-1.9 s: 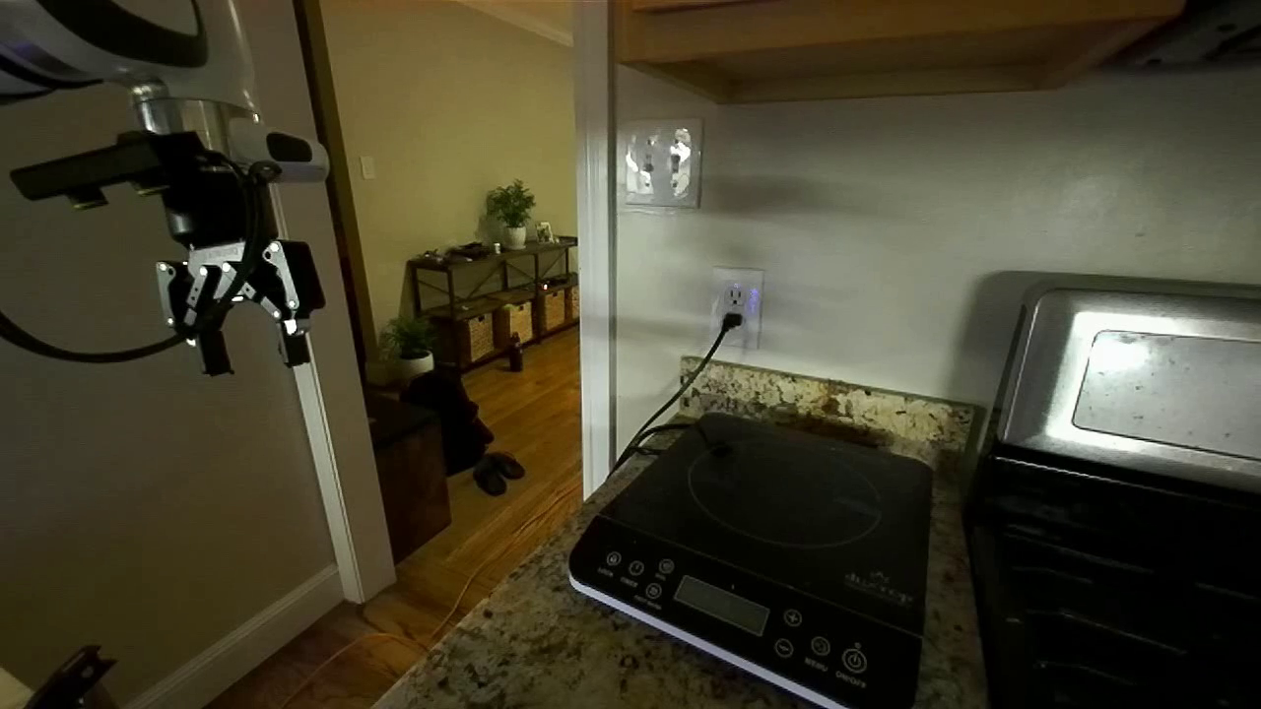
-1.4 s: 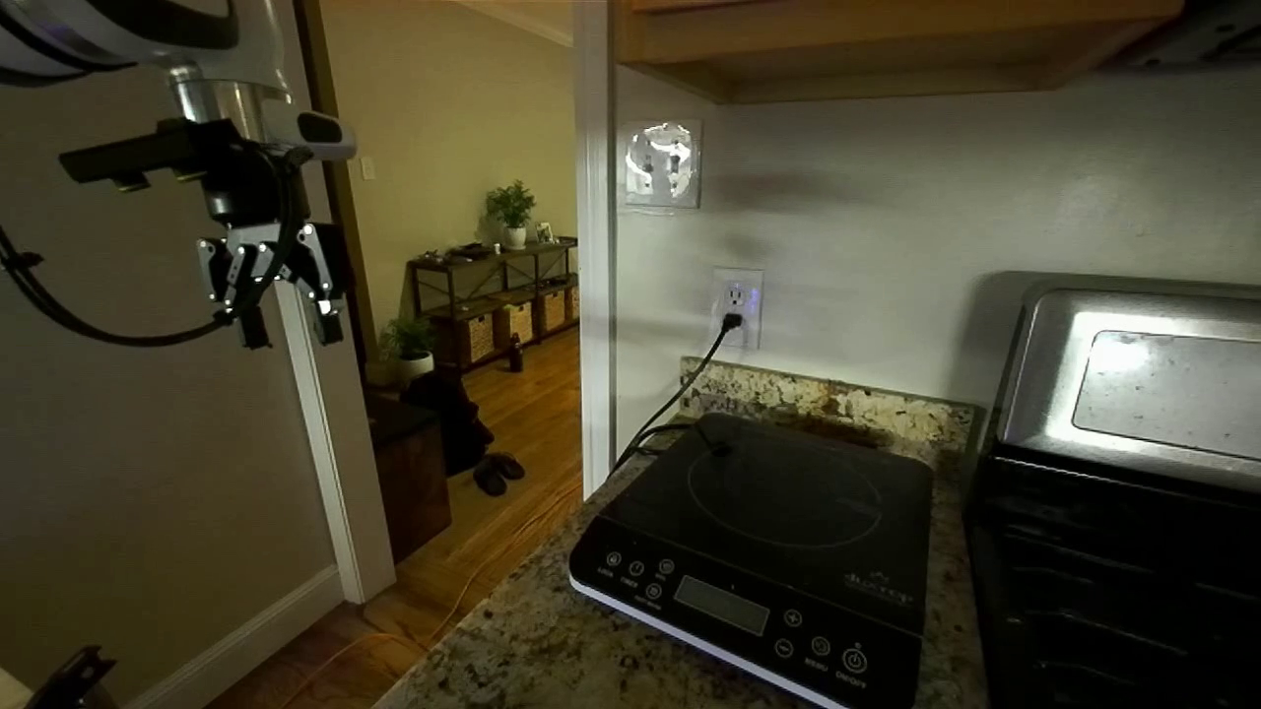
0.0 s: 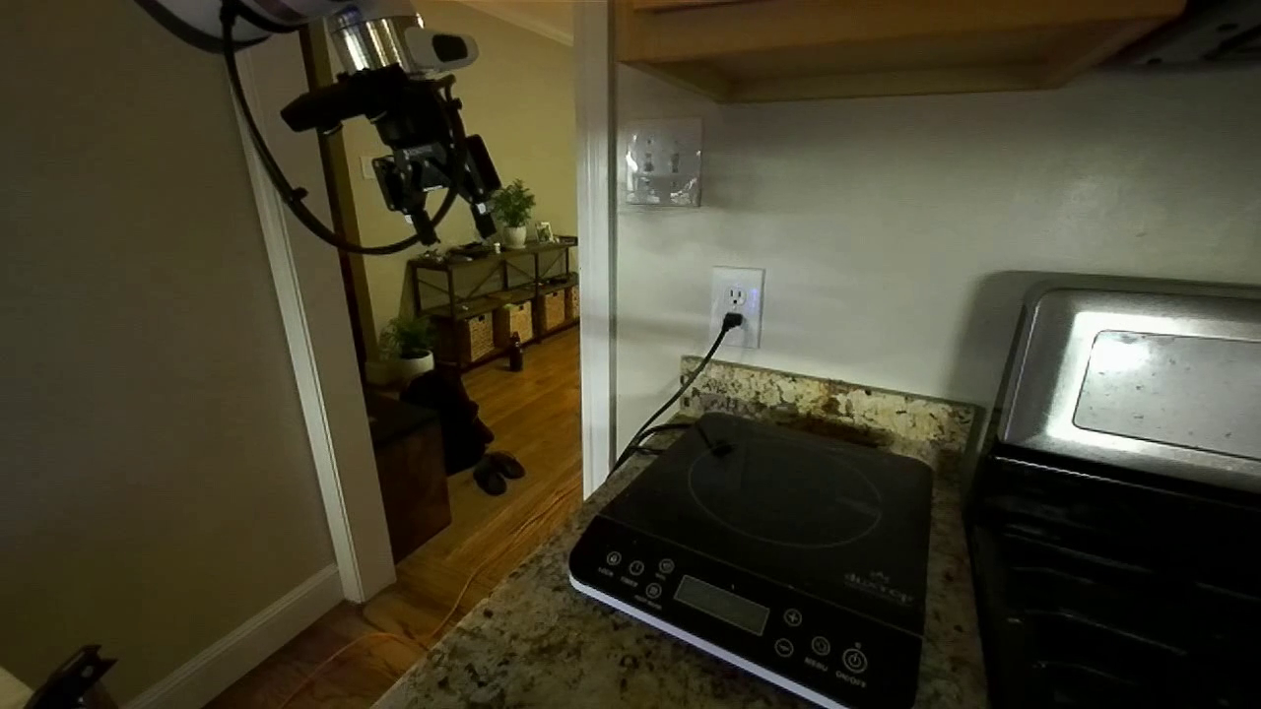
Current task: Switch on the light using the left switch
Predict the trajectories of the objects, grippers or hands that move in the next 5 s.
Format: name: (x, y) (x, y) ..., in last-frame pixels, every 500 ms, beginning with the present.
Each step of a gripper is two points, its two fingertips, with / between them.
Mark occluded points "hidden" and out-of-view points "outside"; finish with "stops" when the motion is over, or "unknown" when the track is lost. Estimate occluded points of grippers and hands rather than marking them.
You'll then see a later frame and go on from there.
gripper: (488, 236)/(433, 243) (533, 206)/(494, 204) (557, 203)/(526, 193) (565, 202)/(534, 190) (589, 217)/(558, 194) (591, 221)/(560, 196) (595, 226)/(576, 188) (604, 209)/(589, 165) (615, 203)/(599, 158) (620, 197)/(605, 151) (632, 167)/(620, 115)

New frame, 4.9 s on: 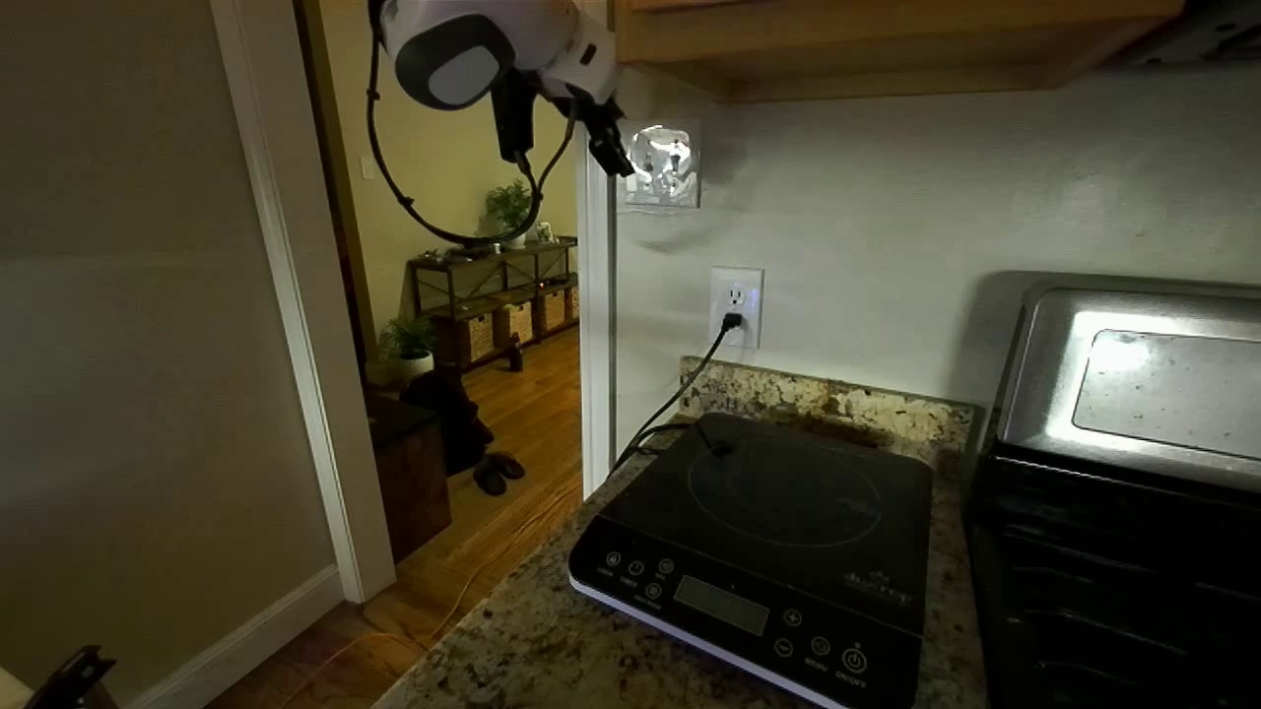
gripper: (630, 171)/(618, 120) (637, 167)/(629, 113) (638, 169)/(633, 116) (643, 167)/(637, 114) (650, 168)/(643, 115) (653, 177)/(649, 123) (642, 178)/(642, 123) (642, 177)/(640, 122) (646, 177)/(643, 122) (647, 178)/(644, 123) (637, 161)/(631, 105)

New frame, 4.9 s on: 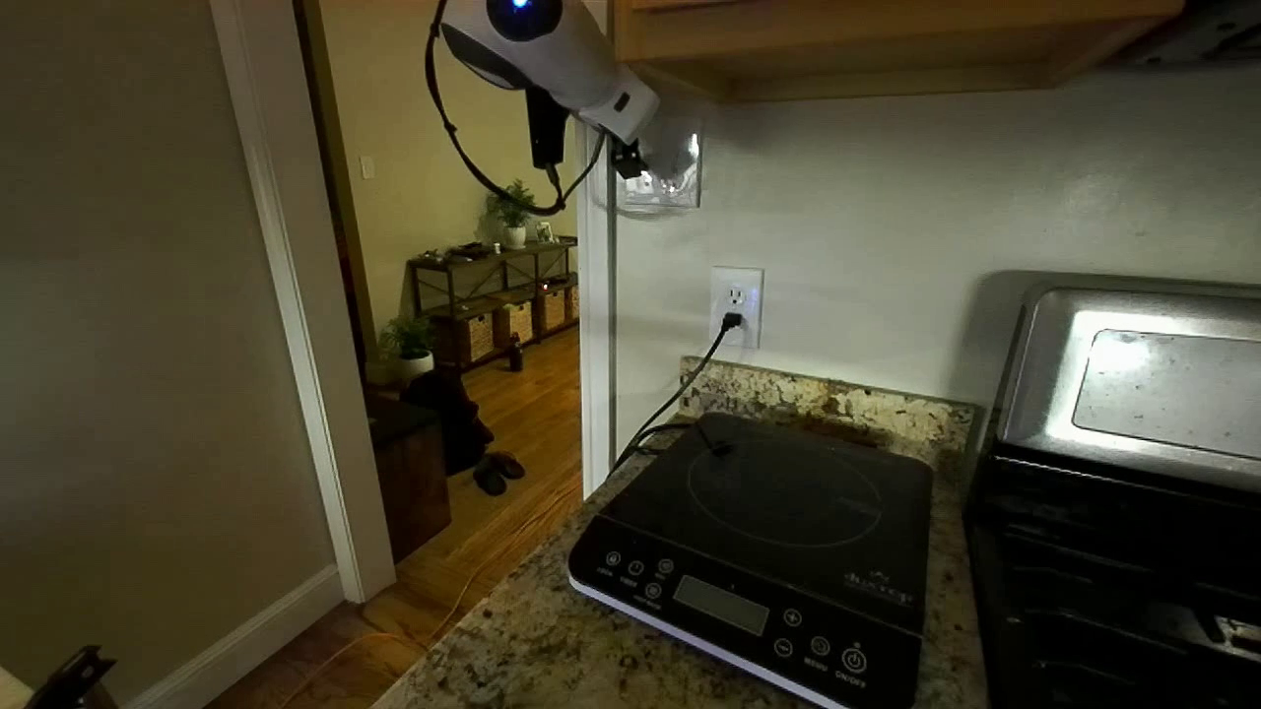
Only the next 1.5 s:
gripper: (642, 168)/(636, 113) (616, 154)/(607, 97) (579, 261)/(568, 214) (527, 334)/(508, 293)

